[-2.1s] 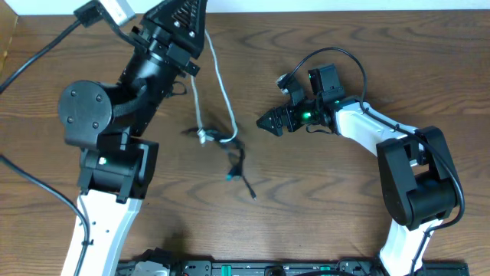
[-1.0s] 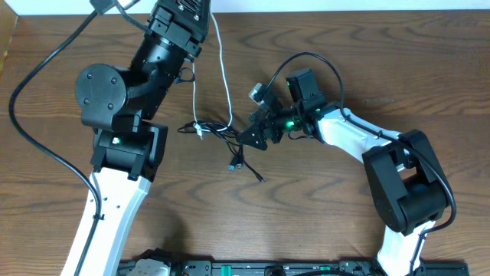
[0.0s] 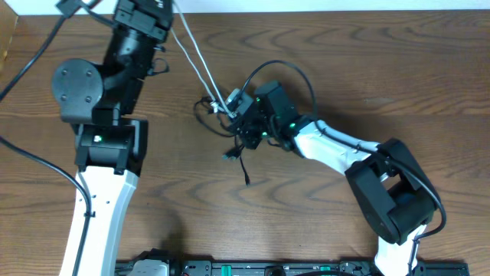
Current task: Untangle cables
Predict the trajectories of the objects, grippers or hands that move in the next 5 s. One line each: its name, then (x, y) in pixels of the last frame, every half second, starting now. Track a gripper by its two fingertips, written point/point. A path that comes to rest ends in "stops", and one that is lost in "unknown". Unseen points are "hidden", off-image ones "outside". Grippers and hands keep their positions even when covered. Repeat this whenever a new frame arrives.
white cable: (201, 65) (209, 48) (216, 50) (209, 71) (219, 84) (206, 53) (218, 86) (244, 88) (304, 111) (327, 123) (325, 130)
long black cable: (227, 133) (251, 112) (257, 108) (243, 120) stops
short black cable: (221, 124) (246, 103) (252, 101) (237, 117) (234, 120) stops
robot's left gripper: outside outside outside outside (226, 11)/(226, 10) outside outside (250, 2)/(251, 1) (328, 58)/(329, 58) (319, 92)/(345, 91) (279, 108)/(311, 104)
robot's right gripper: (232, 127)/(232, 127) (265, 107)/(265, 107) (271, 109)/(292, 97) (276, 100)/(287, 95) (286, 110)/(289, 109) (293, 109)/(293, 109) (305, 105)/(305, 105) (346, 93)/(346, 93) (369, 94)/(369, 94) (366, 93)/(374, 96) (349, 94)/(371, 98)

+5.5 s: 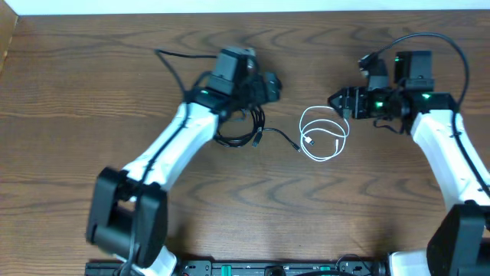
white cable: (323, 136) (323, 136) (322, 136) (326, 125) (387, 93) (450, 110) (448, 89) (448, 103) (451, 111) (457, 113) hidden
robot's left gripper: (248, 91)/(280, 84) (212, 114)/(243, 101) stops
robot's right gripper: (328, 101)/(349, 100) (324, 121)/(348, 120) (339, 135)/(347, 135) (346, 123)/(346, 123) (413, 81)/(413, 81) outside (477, 79)/(477, 79) (479, 93)/(479, 93) (475, 95)/(484, 102) (457, 91)/(478, 109) (406, 101)/(406, 101)

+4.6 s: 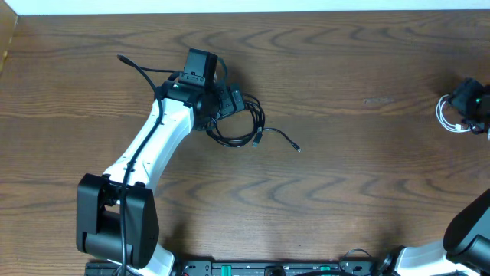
short black cable: (234, 120) (234, 120) (234, 120) (234, 120) (234, 120) (234, 119) (235, 119) (238, 112) (224, 85) (222, 75) (224, 90)
robot's left gripper: (212, 114)/(243, 101) (211, 114)/(243, 101) (212, 114)/(243, 101) (201, 116)/(233, 103) (214, 125)/(223, 122) (211, 130)/(219, 127) (214, 129)/(216, 129) (223, 100)/(224, 100) (215, 40)/(216, 40) (204, 27)/(206, 27) (208, 59)/(209, 58)
robot's right gripper: (450, 90)/(469, 106) (394, 101)/(394, 101) (348, 119)/(349, 119) (321, 120)/(322, 120) (318, 120)/(318, 120) (318, 120)/(318, 120) (318, 120)/(318, 120) (314, 121)/(314, 121) (301, 122)/(304, 122) (273, 118)/(290, 109) (259, 101)/(269, 97)

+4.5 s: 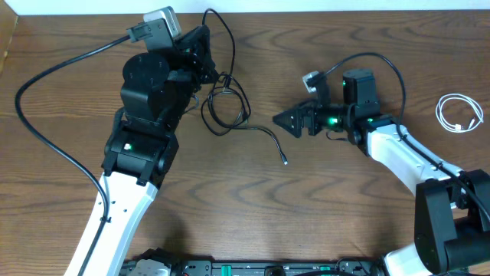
long black cable: (234, 117) (232, 125) (229, 132) (226, 132) (224, 131) (224, 131) (226, 135) (229, 140) (234, 142) stops
short black cable: (222, 75) (224, 90) (225, 101) (218, 93) (210, 85) (208, 81) (231, 90) (261, 102) (282, 90) (289, 80) (297, 88)
robot's left gripper: (204, 27)/(206, 27) (208, 59)/(209, 58) (205, 76)/(207, 76) (191, 50)/(193, 50) (179, 36)/(180, 36) (170, 31)/(171, 31) (156, 39)/(158, 38) (153, 57)/(179, 47) (177, 88)/(209, 75) (207, 128)/(235, 118) (220, 152)/(240, 143)
robot's right gripper: (273, 118)/(290, 109) (259, 101)/(269, 97) (260, 105)/(263, 105) (250, 112)/(263, 109) (229, 118)/(245, 109) (219, 125)/(235, 112) (221, 118)/(221, 118) (248, 103)/(248, 103) (274, 78)/(274, 78) (288, 53)/(288, 53) (308, 79)/(308, 79)

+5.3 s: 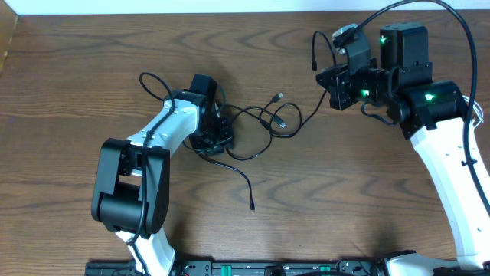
short black cable: (300, 96) (296, 113) (292, 120) stops
robot's left gripper: (225, 150)/(233, 147) (215, 135)/(234, 128) (207, 138)/(237, 127) stops
robot's right gripper: (318, 78)/(318, 78) (311, 102)/(311, 102) (299, 122)/(304, 121) (293, 131)/(311, 127) (283, 132)/(304, 127) (266, 139)/(293, 128) (267, 137)/(294, 125) (267, 136)/(295, 123) (267, 135)/(295, 123) (267, 135)/(295, 123) (278, 130)/(282, 128)

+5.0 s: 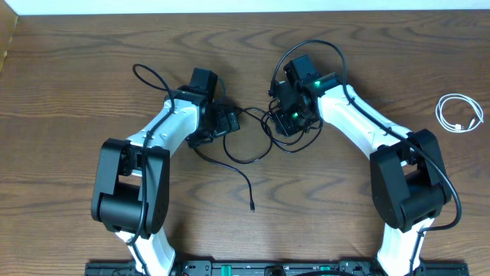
robot's left gripper: (205, 138)/(236, 127) (205, 138)/(236, 127) (210, 128)/(240, 117) (190, 130)/(216, 113) (184, 134)/(210, 117) (184, 131)/(210, 114) (184, 131)/(210, 113) (184, 132)/(209, 112) (184, 132)/(209, 112) (181, 129)/(206, 109) (174, 112)/(200, 91)
robot's right gripper: (278, 130)/(282, 128) (277, 130)/(286, 126) (270, 128)/(275, 126) (257, 127)/(260, 126) (258, 133)/(268, 129) (260, 135)/(275, 125) (260, 131)/(276, 120) (262, 129)/(268, 124) (241, 144)/(252, 136) (246, 130)/(261, 120) (239, 131)/(255, 122)

